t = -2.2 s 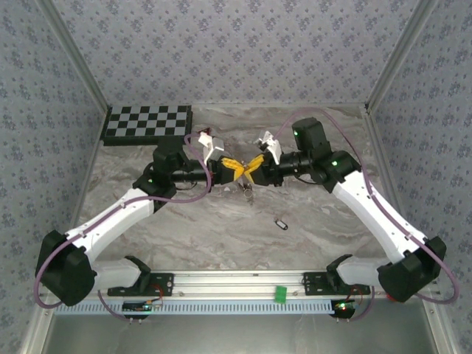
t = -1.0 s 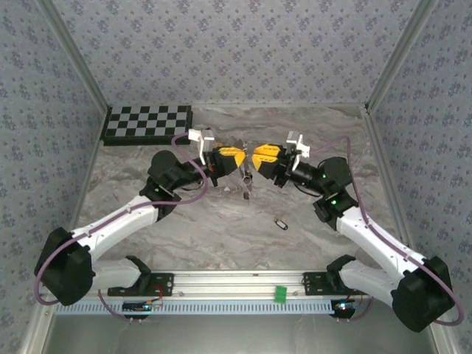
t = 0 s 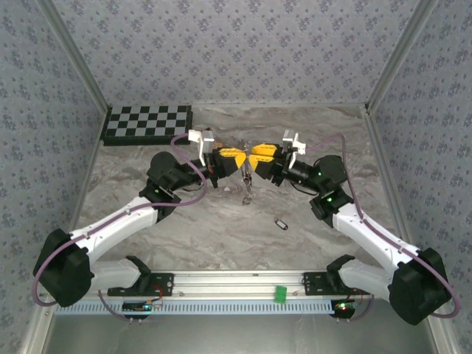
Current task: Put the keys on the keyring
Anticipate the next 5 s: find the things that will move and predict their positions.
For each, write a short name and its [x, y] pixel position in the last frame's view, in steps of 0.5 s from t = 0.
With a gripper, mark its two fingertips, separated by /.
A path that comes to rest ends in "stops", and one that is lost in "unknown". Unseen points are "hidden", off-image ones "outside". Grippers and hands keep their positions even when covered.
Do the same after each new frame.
metal keyring with keys: [247, 176] [246, 178] [246, 177] [246, 180] [244, 182] [242, 189] [243, 191] [243, 192] [244, 193] [246, 186] [245, 179]
robot's left gripper: [244, 153]/[245, 153] [246, 155]/[246, 155] [246, 154]/[247, 155] [239, 159]/[241, 164] [238, 164]/[240, 170] [240, 169]/[241, 174] [242, 173]/[242, 173] [242, 172]/[243, 174] [243, 173]/[243, 174] [242, 163]/[242, 164] [242, 154]/[242, 154]
robot's right gripper: [250, 156]/[253, 150] [249, 157]/[251, 153] [250, 155]/[250, 155] [249, 158]/[249, 158] [246, 167]/[246, 167] [245, 175]/[245, 175] [245, 175]/[245, 175] [246, 174]/[246, 174] [246, 175]/[246, 174] [259, 166]/[262, 161] [256, 157]/[259, 151]

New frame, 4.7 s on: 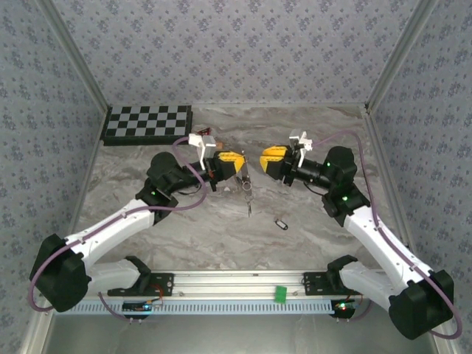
robot's left gripper: [242, 157]/[242, 158] [242, 153]/[242, 154] [242, 155]/[242, 155] [240, 161]/[240, 162] [237, 169]/[237, 170] [237, 165]/[238, 165] stops
robot's right gripper: [261, 158]/[264, 153] [255, 157]/[258, 151] [255, 157]/[258, 151] [265, 166]/[272, 162] [274, 193]/[282, 191] [261, 170]/[268, 165] [246, 157]/[250, 153] [242, 160]/[245, 156] [240, 163]/[242, 159] [239, 164]/[241, 161] [240, 163]/[240, 163]

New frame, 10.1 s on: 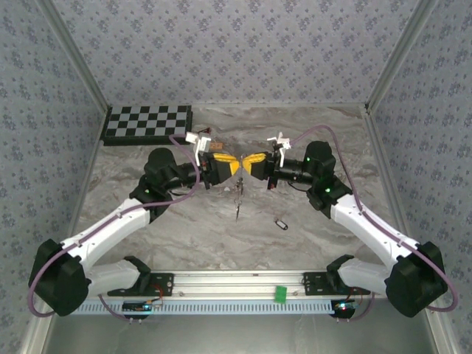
robot's left gripper: [236, 159]/[238, 162] [240, 160]/[242, 163] [240, 161]/[241, 164] [240, 162]/[241, 163] [242, 162]/[242, 163] [242, 163]/[242, 163] [243, 166]/[243, 167] [241, 167]/[242, 167] [232, 163]/[232, 163] [229, 171]/[229, 171] [229, 171]/[230, 171]
robot's right gripper: [243, 162]/[243, 162] [244, 163]/[244, 163] [244, 162]/[244, 162] [244, 162]/[244, 162] [244, 162]/[244, 162] [244, 162]/[244, 162] [249, 164]/[254, 156] [258, 167]/[266, 157] [263, 172]/[275, 165] [271, 197]/[281, 196] [270, 214]/[280, 213]

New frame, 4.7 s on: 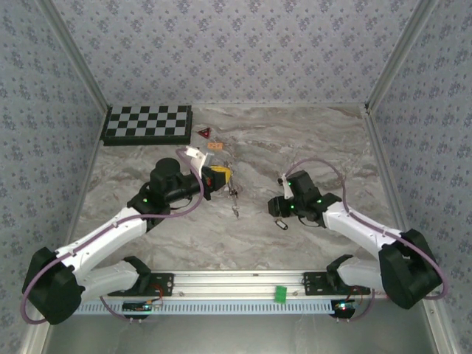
key with black tag: [281, 223] [282, 224] [282, 224] [283, 224] hidden hidden hidden hidden [262, 217] [262, 221] [261, 224]
robot's right gripper: [271, 207]/[281, 206] [271, 215]/[281, 215] [277, 220]/[285, 220] [281, 217]/[288, 218] [276, 219]/[283, 221] [277, 219]/[284, 221] [279, 218]/[279, 218] [271, 198]/[271, 198] [268, 215]/[268, 215] [270, 228]/[270, 228] [265, 227]/[273, 224]

